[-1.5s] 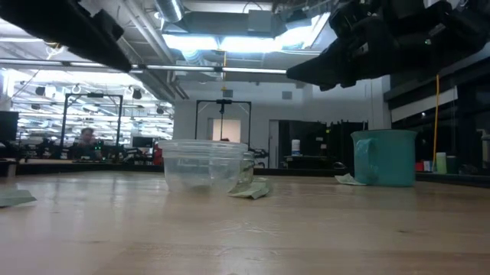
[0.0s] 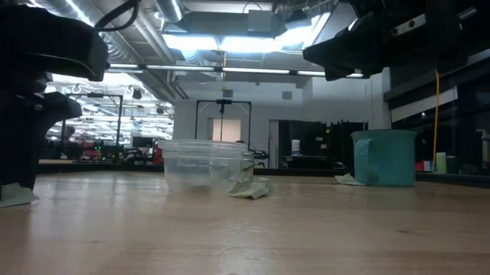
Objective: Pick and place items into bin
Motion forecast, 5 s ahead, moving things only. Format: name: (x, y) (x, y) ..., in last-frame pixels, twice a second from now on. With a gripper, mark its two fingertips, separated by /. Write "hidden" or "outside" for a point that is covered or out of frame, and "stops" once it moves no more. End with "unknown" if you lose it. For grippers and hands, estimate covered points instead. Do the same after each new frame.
pale green tea packet: (12, 196) (9, 159) (6, 122) (29, 90) (90, 66) (124, 89) (158, 112) (191, 134) (205, 151) (210, 163) (210, 176)
robot's left gripper: (21, 202)/outside (0, 208)/outside (10, 165)/(9, 165) (66, 67)/(66, 67) (116, 64)/(116, 64) (170, 51)/(170, 51) (184, 89)/(184, 89) (205, 126)/(205, 126) (210, 148)/(210, 148) (212, 151)/(209, 150) (217, 139)/(212, 137)
robot's right gripper: (308, 52)/(306, 54) (308, 52)/(306, 53) (308, 52)/(306, 54) (308, 54)/(306, 55) (307, 69)/(305, 70) (306, 68)/(305, 69) (294, 61)/(293, 62) (283, 62)/(282, 62) (283, 74)/(283, 74) stops

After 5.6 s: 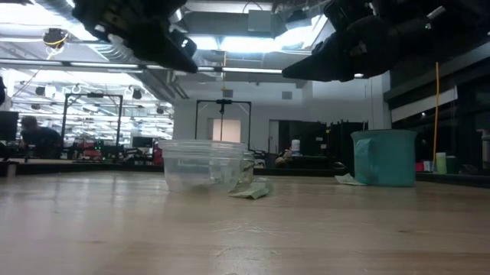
pale green tea packet: (250, 190) (250, 190) (250, 190) (250, 190) (250, 190) (250, 190) (248, 188) (247, 186) (243, 187) (272, 170) (265, 114)
robot's left gripper: (194, 70)/(194, 70) (170, 84)/(170, 84) (173, 77)/(173, 77) (172, 94)/(172, 94) (168, 99)/(168, 99) (166, 102)/(166, 102) (166, 103)/(166, 103) (166, 103)/(166, 103) (166, 103)/(166, 103) (163, 107)/(163, 107) (164, 107)/(163, 107)
robot's right gripper: (283, 73)/(283, 73) (283, 73)/(283, 74) (298, 84)/(297, 85) (294, 96)/(293, 97) (270, 129)/(265, 131) (271, 154)/(261, 155) (270, 190)/(262, 185) (266, 196)/(260, 191) (268, 198)/(268, 198) (296, 177)/(296, 177) (283, 117)/(283, 117)

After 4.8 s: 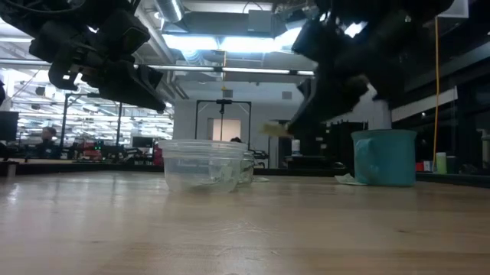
pale green tea packet: (275, 131) (251, 88) (248, 87) (245, 112) (241, 137) (238, 158) (237, 162) (234, 163) (228, 164) (217, 166) (216, 173)
small glass jar: (236, 168) (236, 168) (236, 168) (236, 168) (236, 168) (236, 168) (236, 168) (233, 168) (227, 168) (212, 169) (212, 169)
robot's right gripper: (289, 134)/(289, 134) (268, 96)/(268, 96) (263, 94)/(263, 94) (253, 123)/(253, 123) (249, 144)/(249, 144) (251, 144)/(251, 144) (248, 148)/(248, 148) (247, 152)/(247, 151) (243, 151)/(242, 147) (233, 145)/(233, 139) (222, 137)/(222, 131)

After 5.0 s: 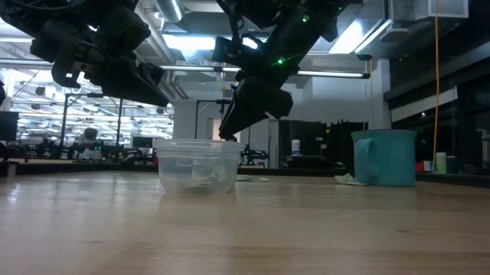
robot's left gripper: (166, 103)/(166, 103) (167, 103)/(166, 102) (181, 98)/(179, 99) (181, 101)/(182, 102) (194, 111)/(201, 109) (211, 129)/(219, 127) (214, 149)/(223, 149) (217, 162)/(226, 163) (216, 169)/(226, 171) (218, 174)/(227, 176) (219, 178)/(220, 178)
robot's right gripper: (222, 137)/(222, 131) (230, 104)/(230, 101) (261, 77)/(261, 77) (284, 90)/(284, 90) (285, 103)/(285, 103) (285, 103)/(285, 103) (279, 95)/(279, 95) (280, 100)/(280, 100) stops

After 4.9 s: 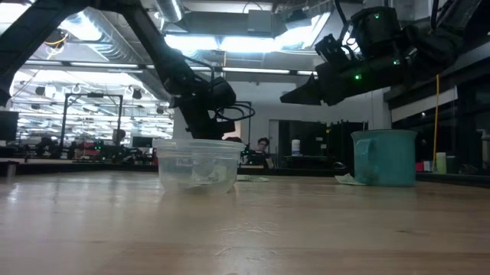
printed tea packet: hidden hidden (224, 125) (215, 95) (203, 87) (193, 79) (196, 82) (204, 107) (201, 137) (200, 163) (201, 174)
robot's left gripper: (219, 177)/(221, 177) (217, 174)/(217, 174) (221, 126)/(221, 126) (212, 96)/(212, 96) (192, 89)/(192, 89) (185, 76)/(185, 76) (190, 78)/(189, 78) (197, 103)/(197, 103) (192, 136)/(191, 136) (192, 148)/(190, 148) (199, 140)/(192, 141)
robot's right gripper: (280, 100)/(280, 100) (280, 100)/(280, 100) (280, 99)/(280, 99) (279, 97)/(279, 97) (278, 92)/(278, 92) (276, 79)/(276, 80) stops

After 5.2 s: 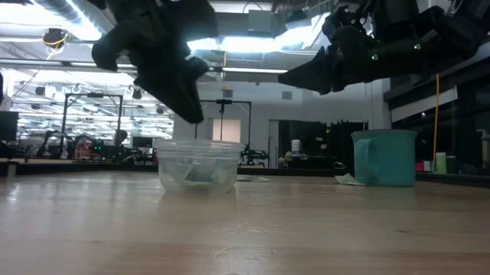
robot's left gripper: (200, 122)/(195, 122) (188, 102)/(188, 102) stops
robot's right gripper: (278, 78)/(278, 79) (281, 95)/(281, 95) (275, 103)/(275, 103) (267, 93)/(267, 93) (297, 104)/(298, 105) (313, 122)/(316, 124) (324, 146)/(327, 146) (331, 159)/(333, 158) (343, 169)/(342, 168) (342, 179)/(340, 177) (345, 185)/(343, 183)

